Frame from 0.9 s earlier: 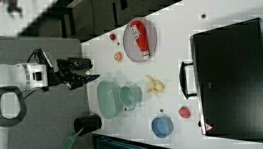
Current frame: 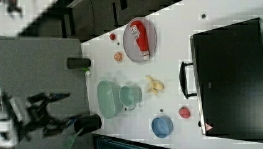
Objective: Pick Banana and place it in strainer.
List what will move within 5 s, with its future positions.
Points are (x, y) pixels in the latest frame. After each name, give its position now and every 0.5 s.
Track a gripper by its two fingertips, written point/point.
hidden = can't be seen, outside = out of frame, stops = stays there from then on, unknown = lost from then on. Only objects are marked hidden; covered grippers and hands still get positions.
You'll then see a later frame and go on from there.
yellow peeled toy banana: (155, 85) (155, 85) (155, 85) (152, 85) (149, 86) (130, 85) (98, 84) (66, 82) (78, 86) (93, 90) (107, 94)
robot gripper: (70, 95)/(83, 115) (103, 89)/(114, 105) (136, 83)/(146, 96) (145, 84)/(152, 93) (146, 87)/(151, 92) (131, 88)/(135, 90) (100, 86)/(106, 88) (69, 84)/(76, 86) (77, 88)/(82, 93) (86, 92)/(90, 100) (95, 96)/(98, 107)

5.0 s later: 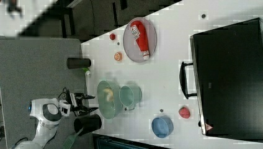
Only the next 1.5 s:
robot gripper: (95, 97)/(99, 108) (92, 91)/(96, 105) (72, 88)/(78, 104) (78, 85)/(89, 107)

